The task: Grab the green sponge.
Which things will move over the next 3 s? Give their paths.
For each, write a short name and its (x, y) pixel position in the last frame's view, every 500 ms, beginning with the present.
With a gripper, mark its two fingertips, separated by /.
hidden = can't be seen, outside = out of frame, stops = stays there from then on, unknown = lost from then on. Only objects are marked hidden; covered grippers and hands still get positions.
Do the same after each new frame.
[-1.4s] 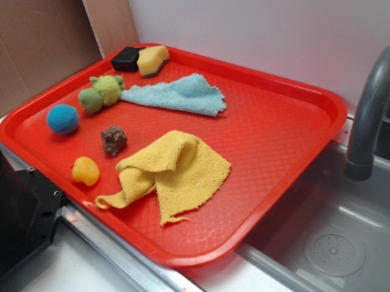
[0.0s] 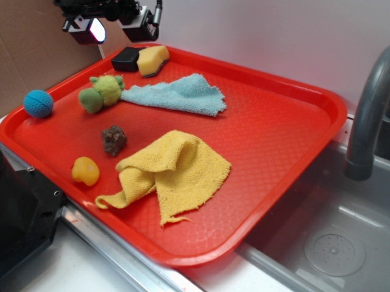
yellow and green sponge: (153, 61) (153, 61) (153, 61) (153, 61) (153, 61) (154, 66) (114, 30)
robot's right gripper: (99, 42)/(140, 38) (100, 41)/(141, 37) (118, 58)/(156, 54) (131, 67)/(167, 64) (134, 66)/(158, 64) (143, 71)/(157, 70) (103, 34)/(115, 32)

